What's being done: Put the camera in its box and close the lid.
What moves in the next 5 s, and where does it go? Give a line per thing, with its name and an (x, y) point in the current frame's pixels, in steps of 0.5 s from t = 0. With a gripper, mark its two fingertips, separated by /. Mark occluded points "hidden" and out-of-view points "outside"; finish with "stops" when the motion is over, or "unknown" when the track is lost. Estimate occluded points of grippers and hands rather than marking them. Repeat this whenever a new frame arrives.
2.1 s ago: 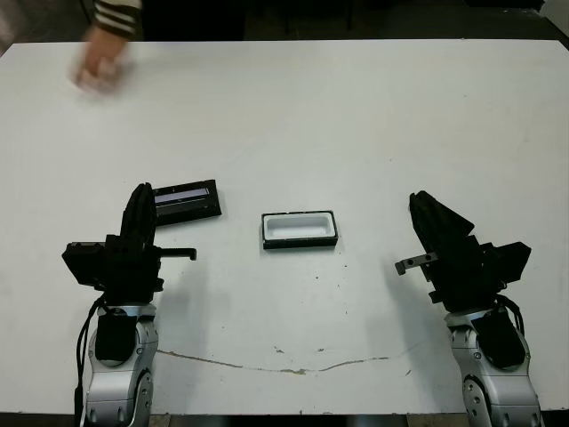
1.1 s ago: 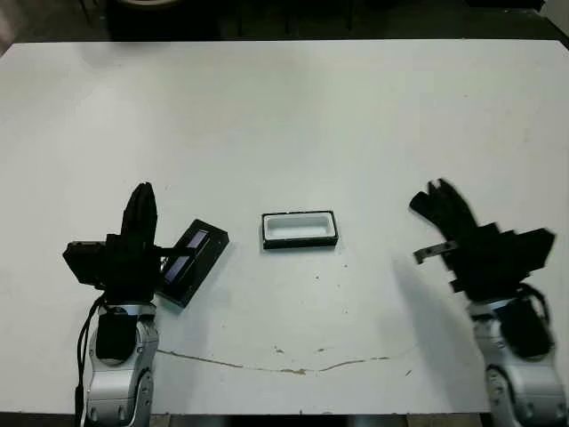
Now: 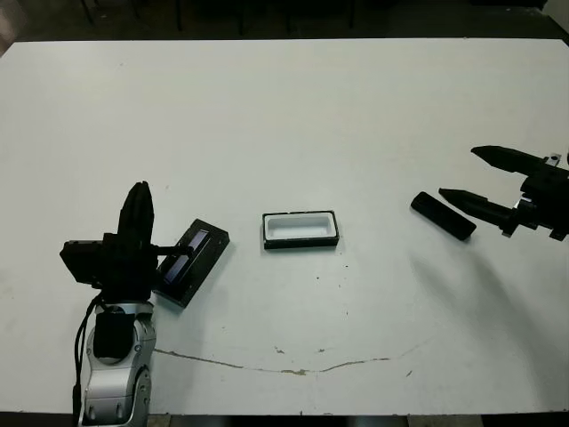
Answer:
small black camera: (442, 215) (442, 215) (442, 215) (442, 215) (442, 215) (442, 215) (442, 215) (441, 216) (440, 203) (422, 183) (375, 188)
right gripper: (439, 190)/(471, 149) (421, 198)/(458, 154) (410, 209)/(449, 166) (414, 225)/(452, 188) (419, 231)/(458, 196) (419, 239)/(456, 206) (417, 233)/(457, 206) (428, 229)/(455, 210) (435, 216)/(451, 200) (417, 196)/(431, 180) (376, 201)/(382, 180)

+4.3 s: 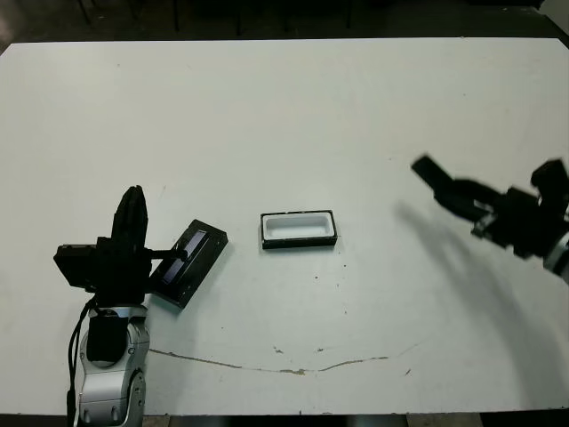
small black camera: (441, 181) (394, 186) (347, 191) (318, 201) (317, 217) (316, 222) (316, 222) (318, 220) (319, 220) stops
left gripper: (132, 187)/(139, 186) (134, 188)/(140, 187) (135, 188)/(141, 187) (136, 189)/(143, 188) (137, 189)/(143, 188) (137, 191)/(143, 190) (137, 194)/(144, 193) (137, 197)/(144, 196) (138, 199)/(144, 198) stops
right gripper: (434, 195)/(451, 180) (393, 199)/(402, 180) (352, 203)/(353, 180) (327, 212)/(322, 187) (326, 226)/(320, 201) (325, 231)/(318, 208) (325, 231)/(318, 208) (329, 230)/(321, 206) (330, 230)/(323, 206) stops

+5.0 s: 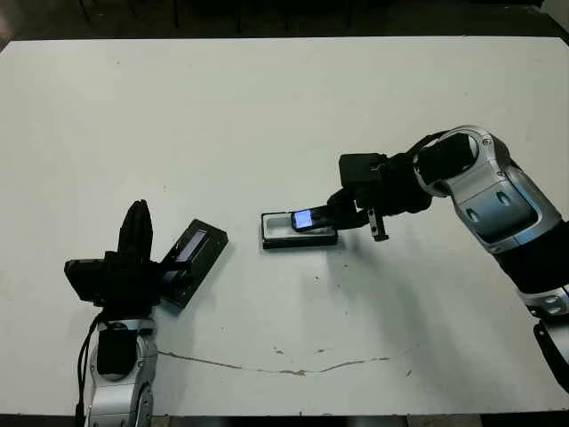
small black camera: (323, 217) (314, 219) (306, 222) (298, 224) (298, 225) (297, 227) (297, 227) (296, 227) (292, 227) (296, 227) (297, 227)
left gripper: (137, 201)/(144, 200) (137, 202)/(144, 201) (138, 203)/(145, 201) (139, 204)/(145, 202) (138, 203)/(145, 201) (140, 203)/(146, 201) (137, 202)/(144, 201) (114, 186)/(125, 186) (81, 159)/(108, 165) (115, 205)/(171, 227) (138, 225)/(205, 255)
right gripper: (333, 227)/(326, 204) (324, 229)/(318, 206) (315, 230)/(310, 209) (306, 232)/(301, 212) (308, 234)/(301, 208) (315, 236)/(299, 191) (315, 224)/(317, 159) (347, 192)/(379, 146) (413, 188)/(433, 172) (426, 190)/(437, 182) (427, 194)/(435, 189)

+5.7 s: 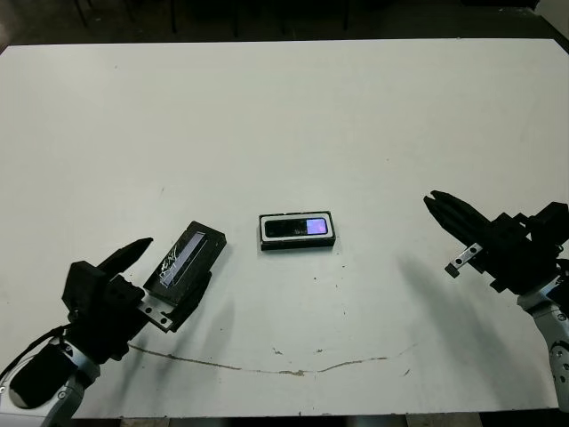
black box lid with purple stripe: (186, 265) (186, 265) (186, 265) (194, 266) (205, 268) (197, 226) (212, 185) (239, 191) (249, 203) (260, 214) (269, 222)
left gripper: (153, 238)/(212, 272) (155, 241)/(212, 271) (157, 243)/(213, 269) (172, 248)/(219, 273) (191, 253)/(227, 278) (181, 209)/(218, 235) (200, 167)/(226, 199) (232, 171)/(245, 208) (243, 184)/(254, 219) (253, 197)/(264, 231) (263, 205)/(272, 239)

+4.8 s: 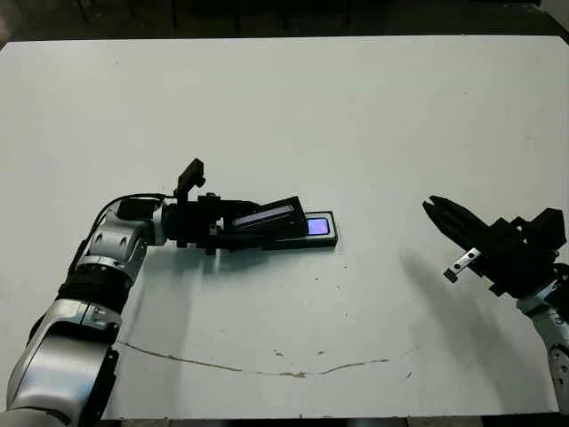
black box lid with purple stripe: (266, 222) (274, 222) (286, 223) (299, 224) (304, 225) (303, 228) stops
left gripper: (260, 205)/(269, 238) (268, 206)/(276, 239) (280, 206)/(289, 240) (293, 206)/(302, 240) (299, 207)/(308, 244) (302, 209)/(310, 250) (304, 211)/(311, 256) (271, 208)/(280, 259) (224, 195)/(238, 249) (212, 157)/(245, 193) (241, 154)/(271, 171)

